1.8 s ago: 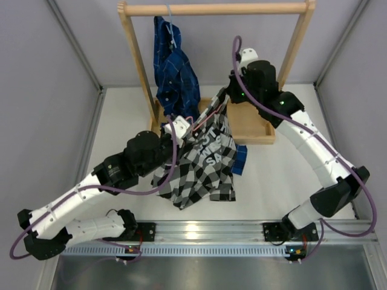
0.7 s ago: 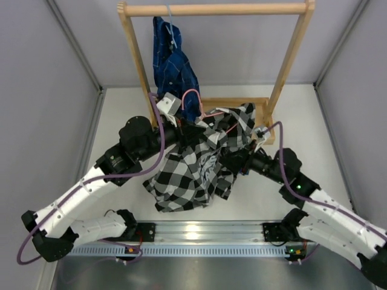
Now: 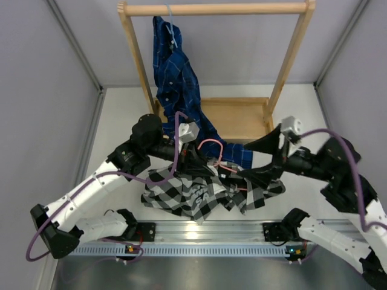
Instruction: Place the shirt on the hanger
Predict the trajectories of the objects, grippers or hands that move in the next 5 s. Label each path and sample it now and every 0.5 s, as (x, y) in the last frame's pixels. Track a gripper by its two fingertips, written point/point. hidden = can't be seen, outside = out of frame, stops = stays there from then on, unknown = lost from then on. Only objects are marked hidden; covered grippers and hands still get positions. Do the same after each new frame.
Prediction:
black and white checkered shirt: (209, 189) (212, 194) (219, 183) (230, 174) (231, 166) (229, 160) (232, 165) (233, 172) (233, 176) (229, 179) (231, 184)
pink hanger: (219, 172) (230, 177) (251, 162) (262, 151) (263, 141) (259, 129) (258, 132) (258, 141) (258, 146) (251, 152) (246, 159)
robot's left gripper: (215, 171)/(215, 173) (224, 177)/(223, 179) (212, 138)/(219, 162) (172, 140)/(190, 153) (176, 135)/(176, 135) (162, 130)/(176, 129) (181, 88)/(196, 116) (224, 135)/(219, 157) (228, 147)/(227, 149) (223, 152)/(223, 153) (220, 160)/(220, 160)
robot's right gripper: (237, 171)/(242, 148) (221, 168)/(221, 154) (228, 150)/(228, 150) (255, 123)/(255, 123) (256, 121)/(256, 121) (258, 113)/(258, 113) (251, 110)/(251, 110) (251, 127)/(251, 127) (246, 130)/(246, 130) (254, 155)/(266, 137) (268, 182)/(276, 163)

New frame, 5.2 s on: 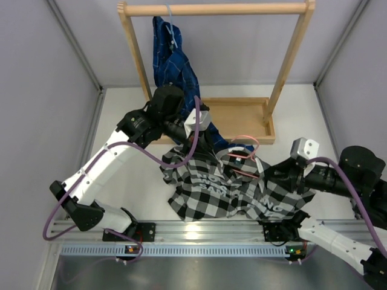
black and white checkered shirt: (233, 186) (241, 180) (276, 157) (264, 133) (252, 108) (246, 106) (241, 123) (244, 104) (243, 110) stops
pink hanger: (245, 161) (256, 153) (313, 128) (271, 87) (247, 52) (258, 49) (250, 61) (253, 35) (251, 42) stops
robot's left gripper: (220, 161)/(220, 161) (218, 130)/(216, 156) (119, 114)/(143, 135) (146, 135)/(168, 147) (129, 132)/(153, 139) (126, 132)/(150, 137) (124, 132)/(148, 136) (115, 132)/(138, 130) (116, 133)/(139, 131) (107, 135)/(130, 130) (106, 148)/(129, 142)
robot's right gripper: (264, 175)/(265, 170) (274, 167)/(274, 167) (360, 152)/(360, 152) (314, 82)/(314, 82) (256, 74)/(256, 74) (268, 71)/(268, 71) (255, 83)/(255, 83) (257, 53)/(257, 53) (250, 65)/(253, 65) (260, 78)/(288, 75) (291, 137)/(319, 136)

